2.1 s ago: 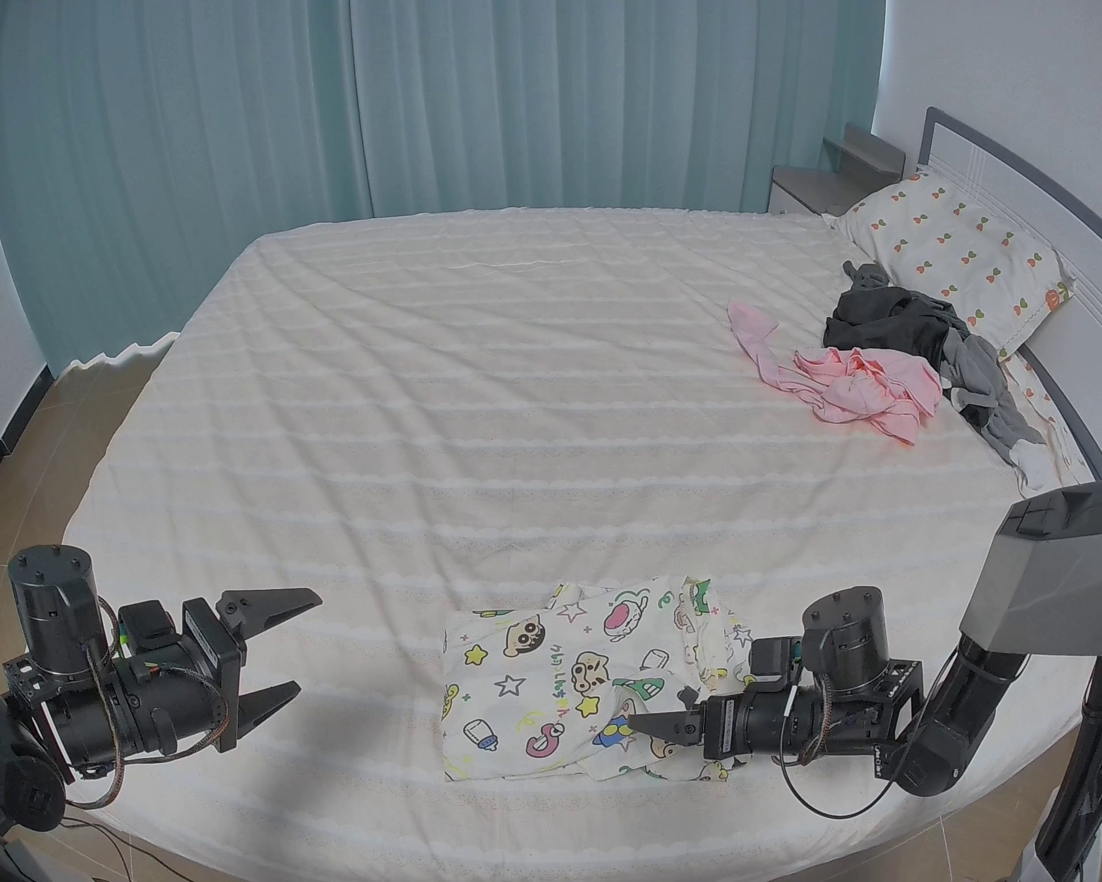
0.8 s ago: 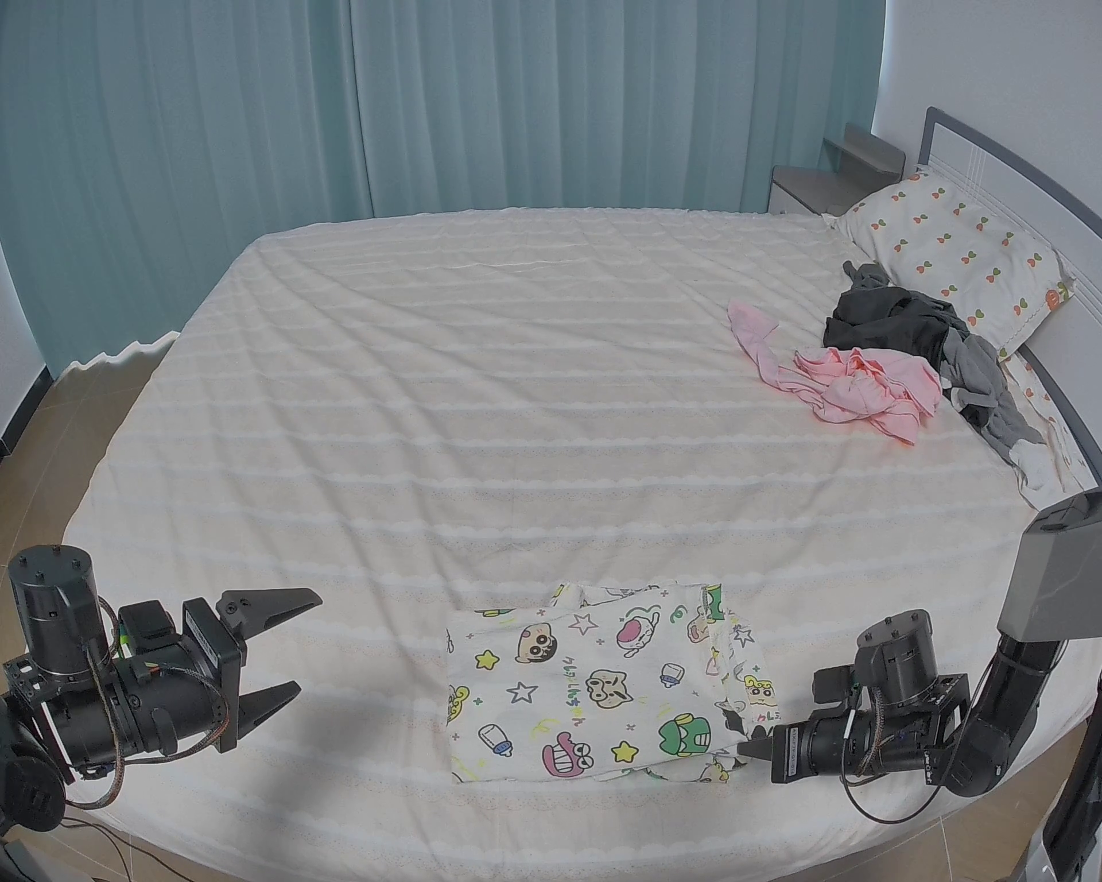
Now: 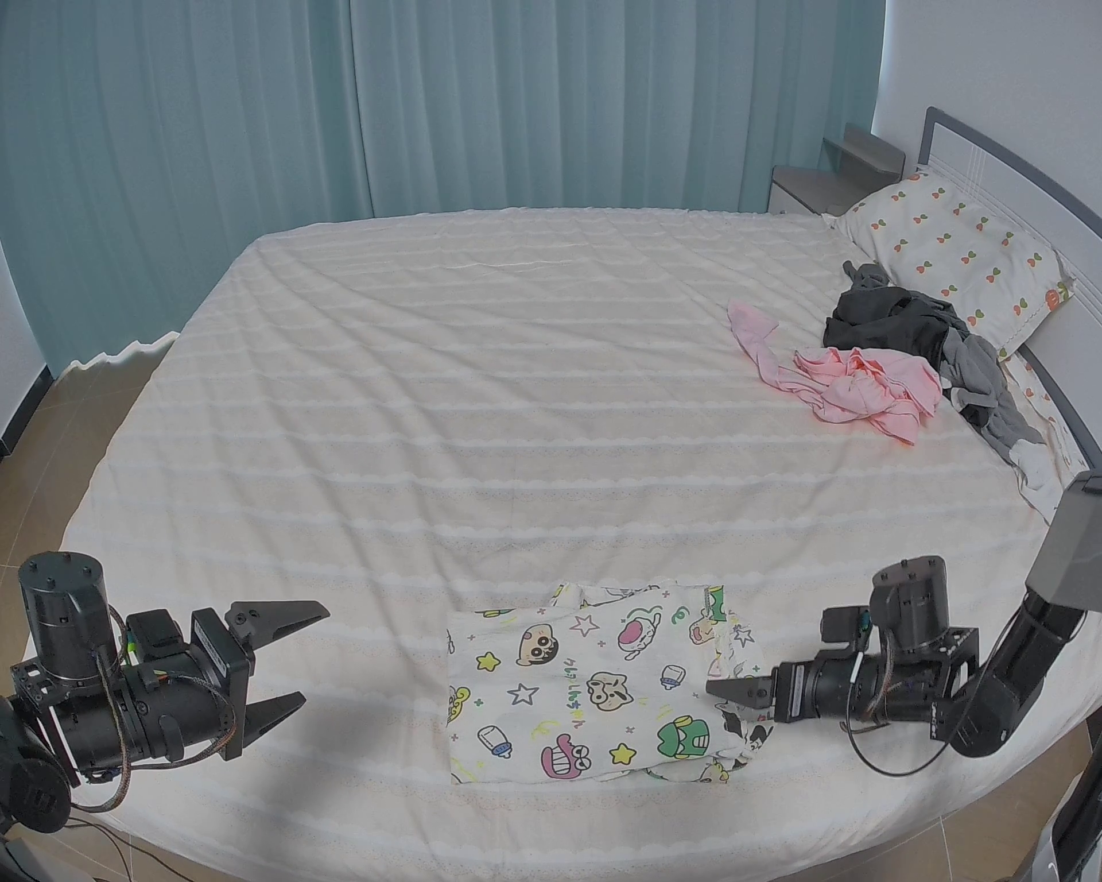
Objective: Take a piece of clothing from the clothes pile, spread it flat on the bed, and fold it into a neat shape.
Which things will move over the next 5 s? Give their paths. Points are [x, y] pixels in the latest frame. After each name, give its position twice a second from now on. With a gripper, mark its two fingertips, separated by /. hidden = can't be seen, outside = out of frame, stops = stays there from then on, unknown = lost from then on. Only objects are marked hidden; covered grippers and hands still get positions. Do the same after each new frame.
robot's left gripper: [302, 696]/[323, 613] [306, 701]/[328, 619] [308, 704]/[331, 622] [308, 705]/[331, 623] [310, 708]/[334, 627] [311, 708]/[335, 627] [312, 710]/[339, 632] [352, 715]/[418, 683] [426, 691]/[497, 662] [472, 690]/[539, 659] [506, 695]/[570, 664]
robot's right gripper: [710, 685]/[773, 679] [674, 598]/[738, 599] [685, 608]/[714, 607] [718, 598]/[720, 599] [729, 600]/[732, 601] [743, 607]/[746, 608] [728, 612]/[779, 628] [736, 649]/[788, 659] [727, 669]/[779, 678] [703, 666]/[755, 676] [687, 675]/[711, 679]

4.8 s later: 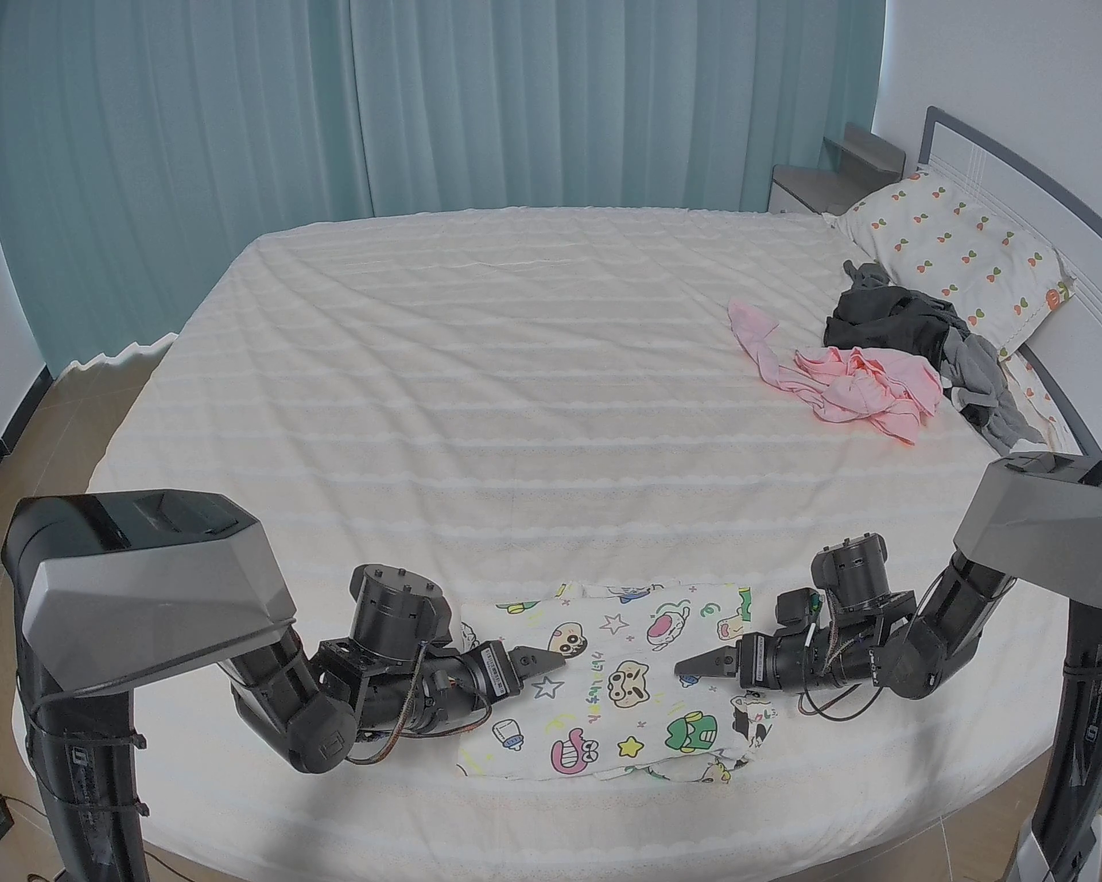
cartoon print shirt: [615, 684] [611, 684] [613, 679] [623, 671] [633, 666] [629, 672] [623, 685] [623, 693] stops
robot's left gripper: [492, 693]/[559, 660] [531, 687]/[538, 684] [521, 666]/[527, 662] [538, 665]/[544, 661] [546, 657]/[553, 653] [535, 661]/[542, 658] [522, 673]/[528, 670] [487, 708]/[533, 689] [455, 730]/[534, 702] [436, 769]/[519, 748] [425, 702]/[500, 663]
robot's right gripper: [678, 669]/[730, 680] [692, 679]/[696, 680] [699, 668]/[703, 669] [713, 658]/[717, 659] [722, 646]/[726, 647] [722, 651]/[725, 652] [718, 668]/[722, 670] [713, 694]/[726, 696] [701, 712]/[759, 716] [714, 756]/[775, 750] [729, 754]/[787, 745]

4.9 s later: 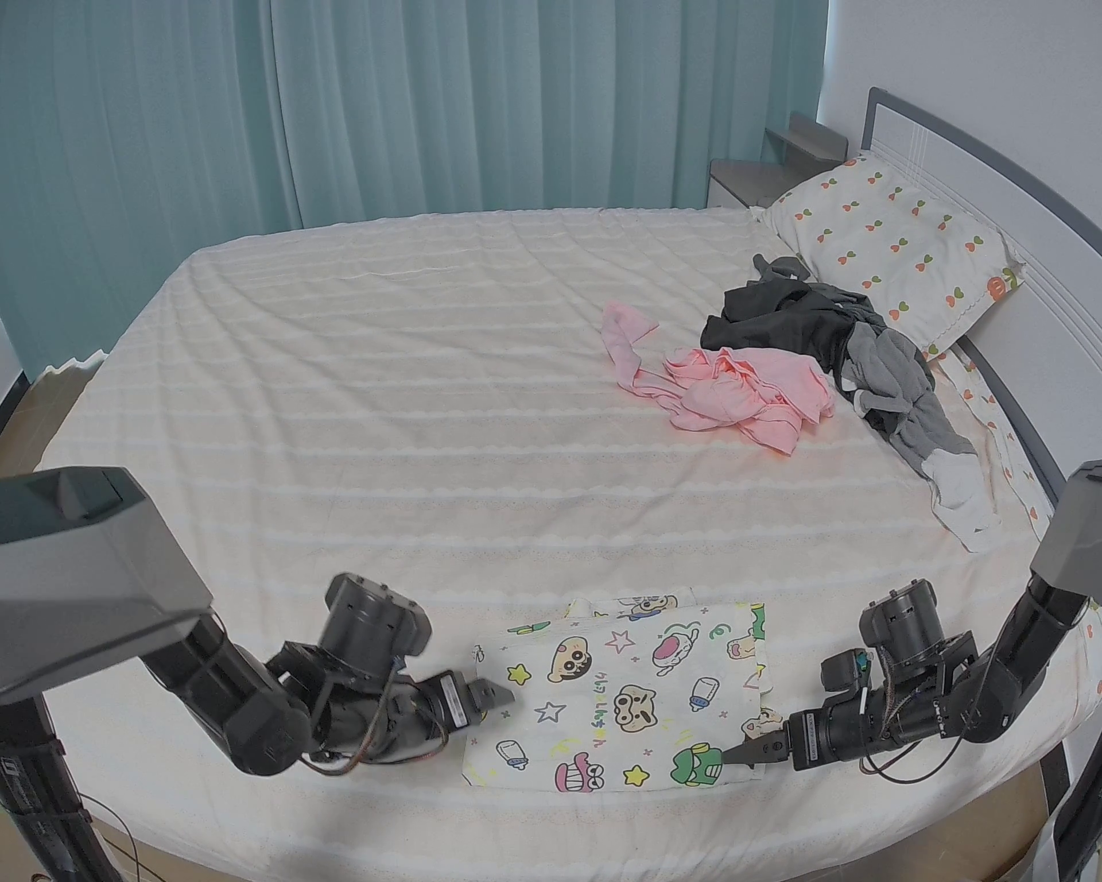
robot's left gripper: [428, 730]/[508, 699] [443, 688]/[504, 632] [483, 660]/[511, 630] [490, 642]/[493, 639] [497, 638]/[501, 635] [431, 656]/[500, 616] [298, 588]/[359, 531] [124, 571]/[165, 499] [21, 620]/[65, 580] outside/[10, 613] outside/[2, 671]
robot's right gripper: [724, 757]/[785, 748] [740, 725]/[790, 721] [746, 723]/[795, 720] [749, 722]/[798, 719] [749, 724]/[798, 720] [759, 718]/[807, 711] [813, 665]/[866, 657] [907, 627]/[954, 618] [986, 658]/[1030, 623] [1038, 683]/[1091, 636] [1031, 747]/[1091, 692]

